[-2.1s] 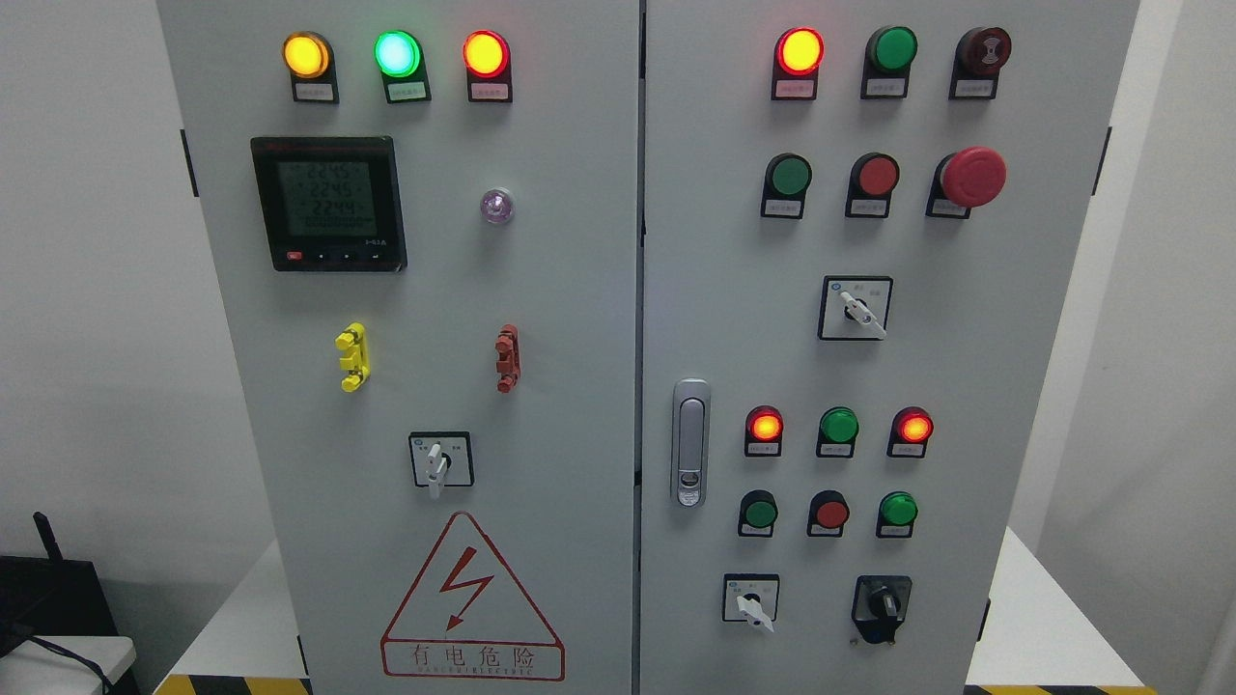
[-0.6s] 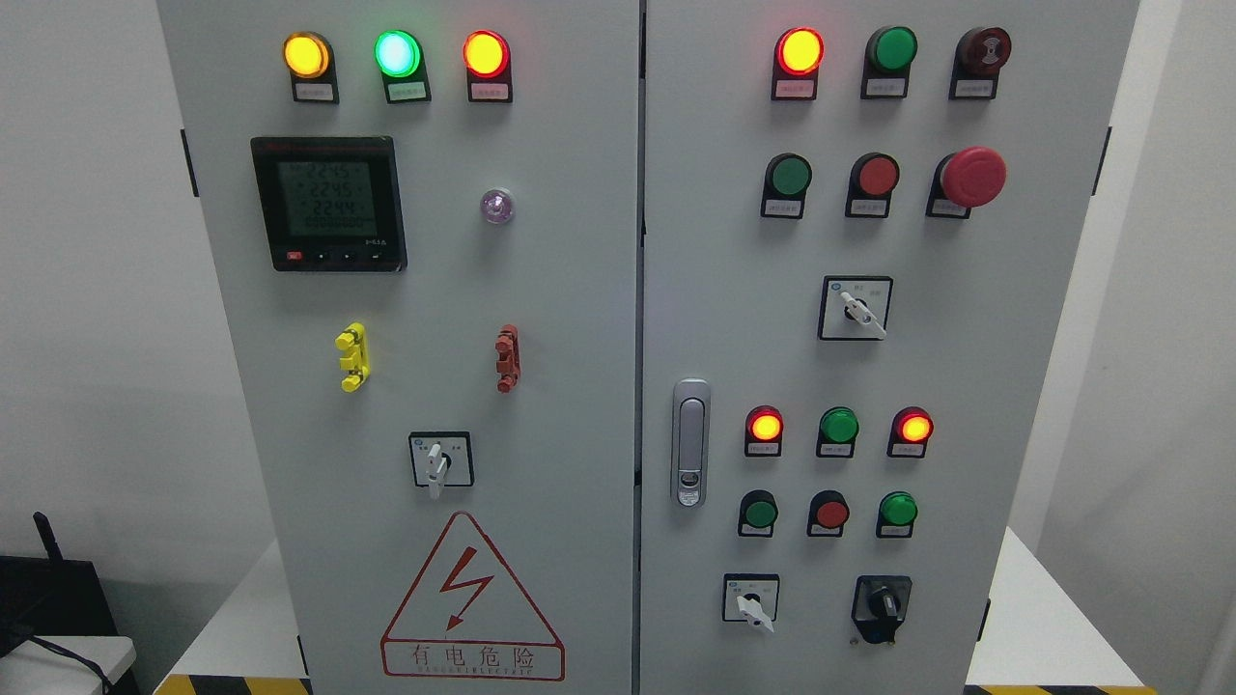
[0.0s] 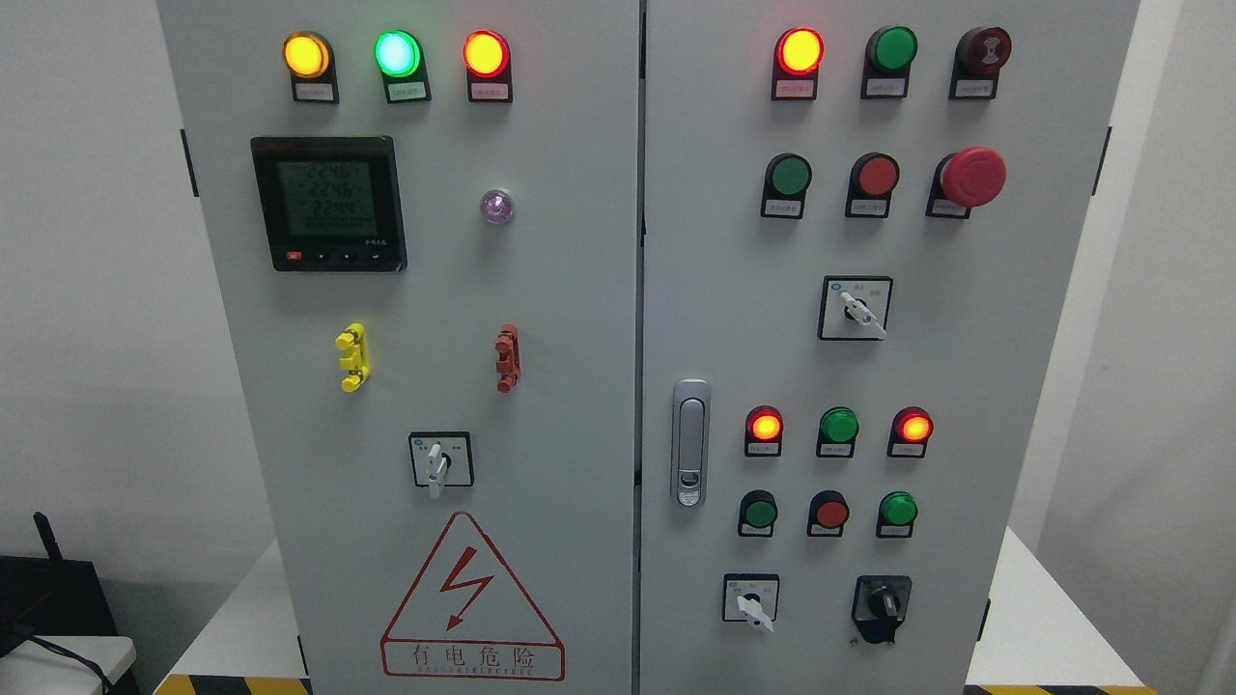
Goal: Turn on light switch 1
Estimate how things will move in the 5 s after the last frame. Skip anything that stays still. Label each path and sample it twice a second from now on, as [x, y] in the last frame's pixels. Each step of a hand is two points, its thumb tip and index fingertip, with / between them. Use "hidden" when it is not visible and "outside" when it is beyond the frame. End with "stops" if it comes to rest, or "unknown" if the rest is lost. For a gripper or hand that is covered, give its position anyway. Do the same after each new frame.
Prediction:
dark gray robot hand: outside outside outside outside outside outside [189, 693]/[201, 668] [272, 666]/[285, 633] [343, 634]/[343, 610] [404, 603]/[386, 593] [442, 571]/[412, 575]

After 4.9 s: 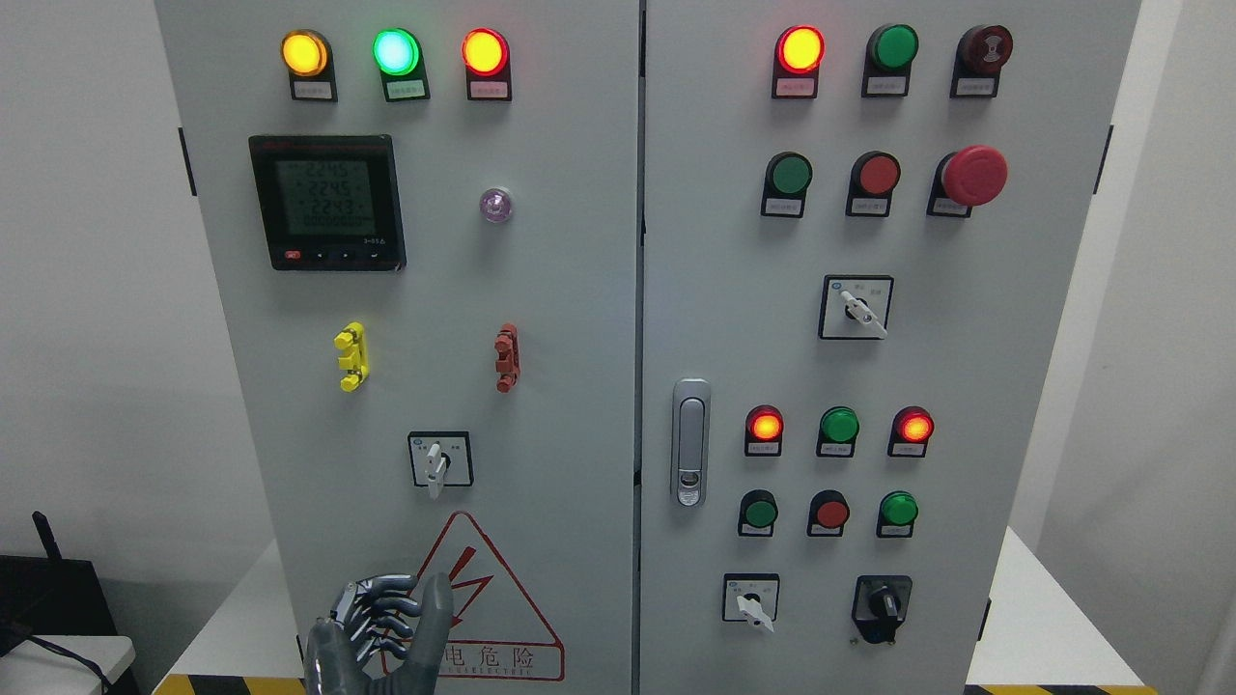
dark gray robot hand: [440, 575]/[411, 579] [447, 548]/[415, 557] [452, 519]/[419, 535] [451, 497]/[419, 513] [449, 479]/[418, 496] [446, 464]/[415, 483] [452, 460]/[425, 485] [456, 456]/[436, 483] stops

